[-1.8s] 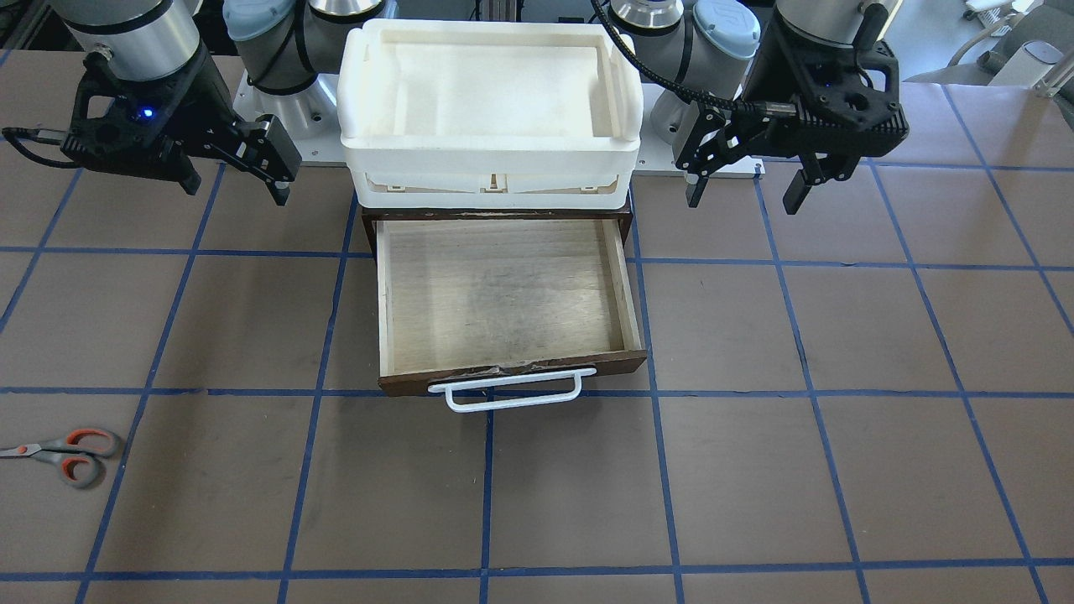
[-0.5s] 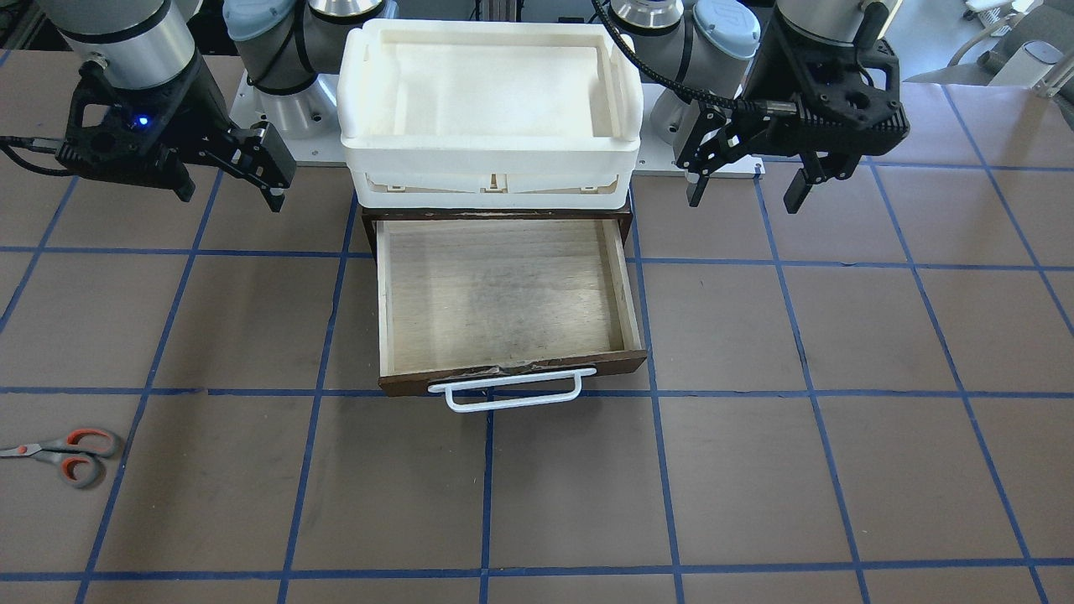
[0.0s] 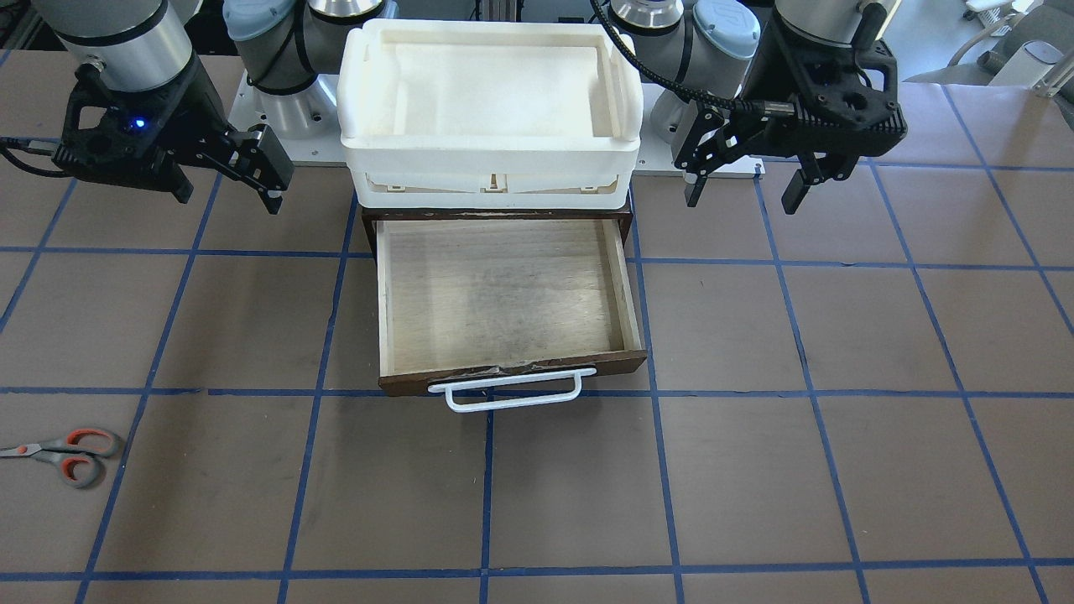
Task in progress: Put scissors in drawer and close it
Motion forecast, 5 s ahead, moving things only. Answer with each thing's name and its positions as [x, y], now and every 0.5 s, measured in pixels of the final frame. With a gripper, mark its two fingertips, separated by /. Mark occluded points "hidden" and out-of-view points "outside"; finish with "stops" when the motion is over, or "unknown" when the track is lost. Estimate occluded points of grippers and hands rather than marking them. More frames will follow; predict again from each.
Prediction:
left gripper: [183, 201]/[274, 213] [159, 210]/[250, 221] [136, 218]/[226, 230] [65, 262]/[142, 268] [7, 307]/[57, 312] [0, 344]/[29, 340] [0, 388]/[40, 373] [0, 428]/[42, 398] [10, 451]/[49, 406] [22, 471]/[57, 412] [27, 477]/[54, 421]

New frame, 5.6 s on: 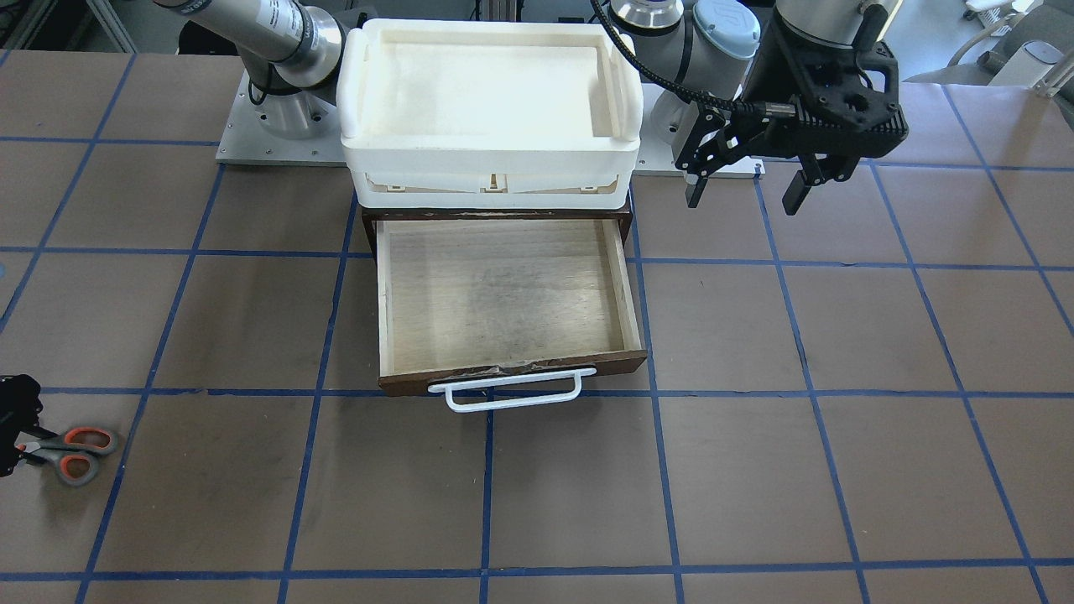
orange-handled scissors: [44, 451] [51, 440] [76, 420] [100, 400] [221, 362] [342, 324] [464, 286] [485, 291] [503, 297] [507, 304] [508, 309]
left gripper: [20, 456]/[30, 436] [26, 445]/[36, 427] [46, 428]/[56, 411] [67, 411]/[77, 395] [197, 375]/[205, 359] [329, 338]/[335, 323] [460, 302]/[465, 286] [484, 309]/[486, 293] [504, 318]/[503, 300] [489, 321]/[498, 296] [445, 315]/[481, 281]

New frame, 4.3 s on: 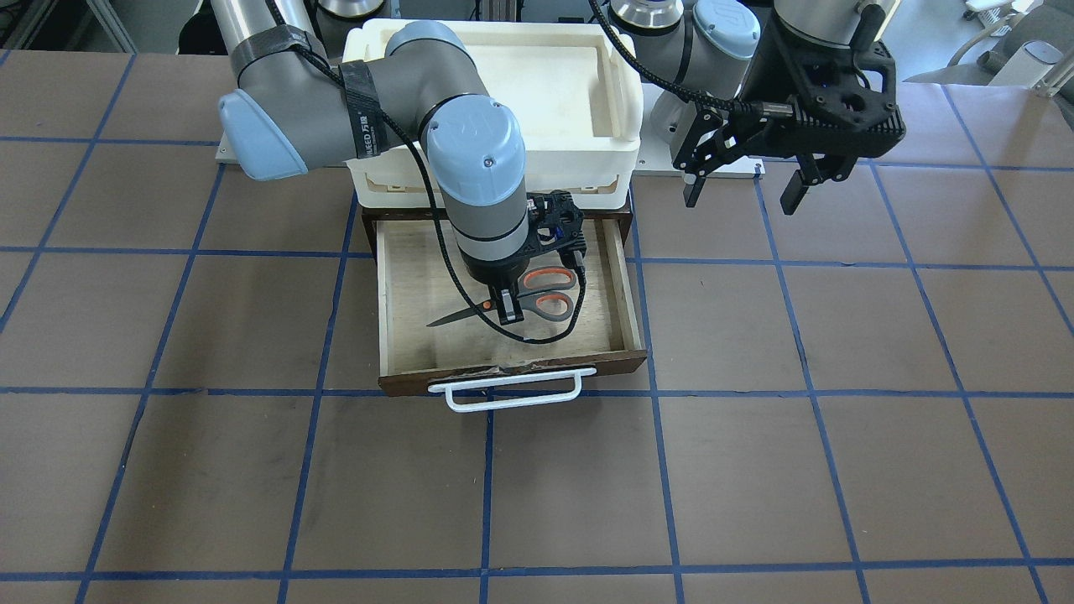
left gripper: [510, 324]/[507, 304] [467, 318]/[490, 289] [423, 312]/[472, 274] [380, 305]/[455, 259] [273, 281]/[361, 254] [172, 257]/[272, 249] [181, 243]/[280, 233] [190, 230]/[287, 220] stops
right gripper: [690, 206]/[787, 213] [683, 211]/[780, 218] [676, 216]/[773, 222] [670, 221]/[765, 226] [593, 299]/[695, 305] [519, 375]/[626, 381] [505, 417]/[606, 418] [493, 453]/[588, 449] [491, 451]/[580, 448] [489, 450]/[573, 447] [486, 441]/[571, 438]

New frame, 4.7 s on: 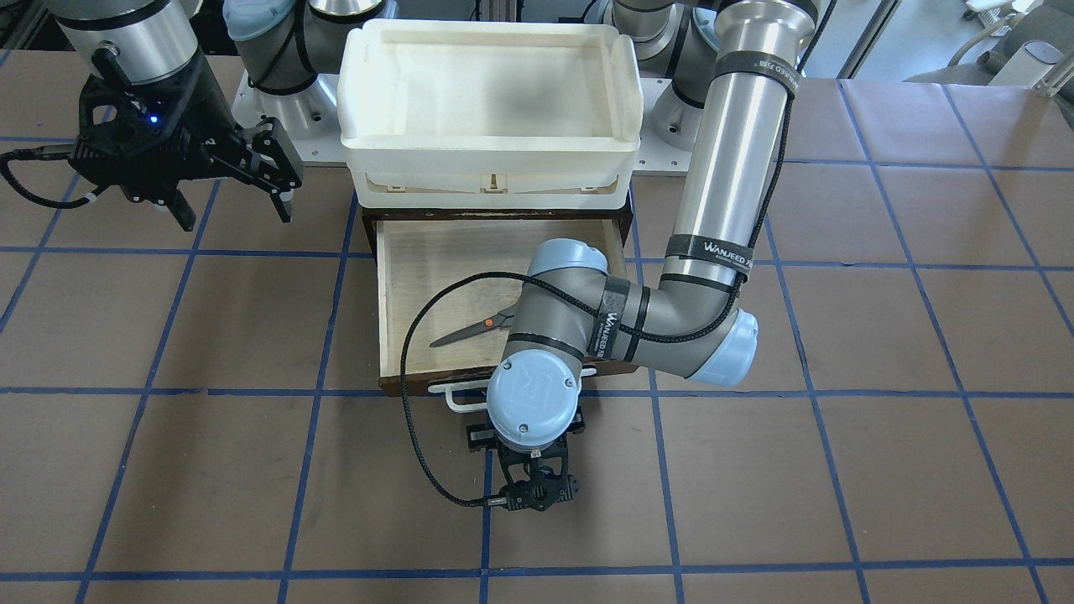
orange-handled scissors: [508, 315] [506, 309] [503, 302] [500, 295] [499, 287] [498, 279] hidden hidden hidden hidden hidden
wooden drawer with white handle: [507, 304] [506, 296] [505, 288] [504, 280] [503, 272] [502, 262] [499, 231] [498, 218] [497, 213] stops
left gripper: [188, 230]/[285, 221] [187, 225]/[284, 220] [186, 220]/[282, 218] [185, 215]/[280, 216] [185, 215]/[281, 217] [186, 215]/[281, 218] [177, 212]/[272, 217] stops
right gripper: [488, 450]/[571, 446] [486, 437]/[571, 434] [483, 425]/[571, 422] [480, 413]/[571, 410] [480, 396]/[571, 393] [480, 378]/[572, 375] [476, 330]/[570, 327] [481, 312]/[576, 310] [490, 308]/[586, 306] [499, 303]/[596, 303] [544, 284]/[638, 287]

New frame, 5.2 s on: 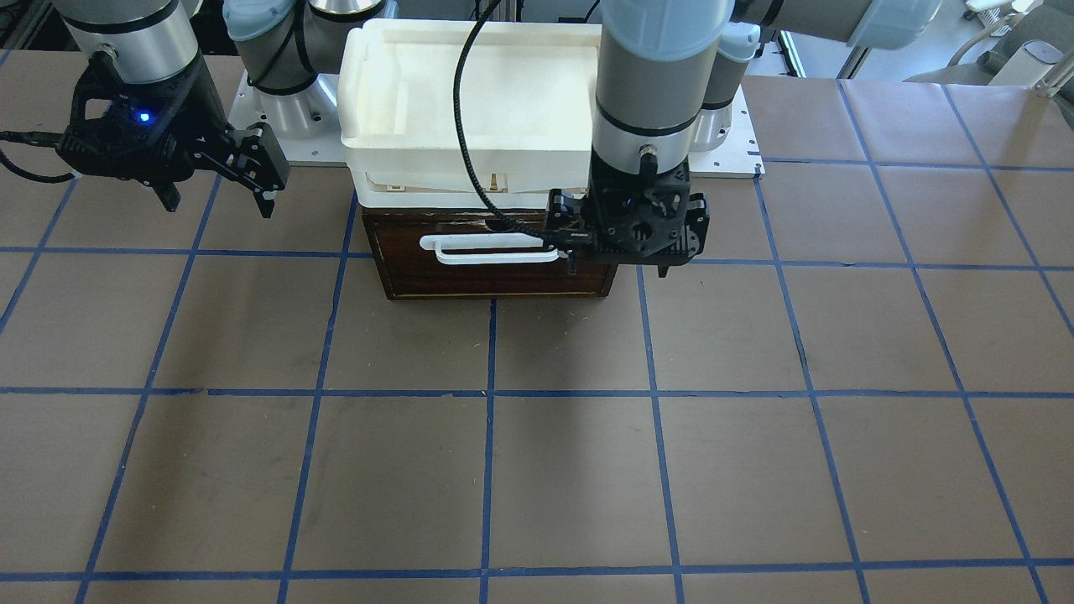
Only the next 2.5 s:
right gripper: [571, 273]/[663, 277] [620, 256]/[715, 258] [670, 238]/[767, 239] [706, 224]/[805, 224] stops

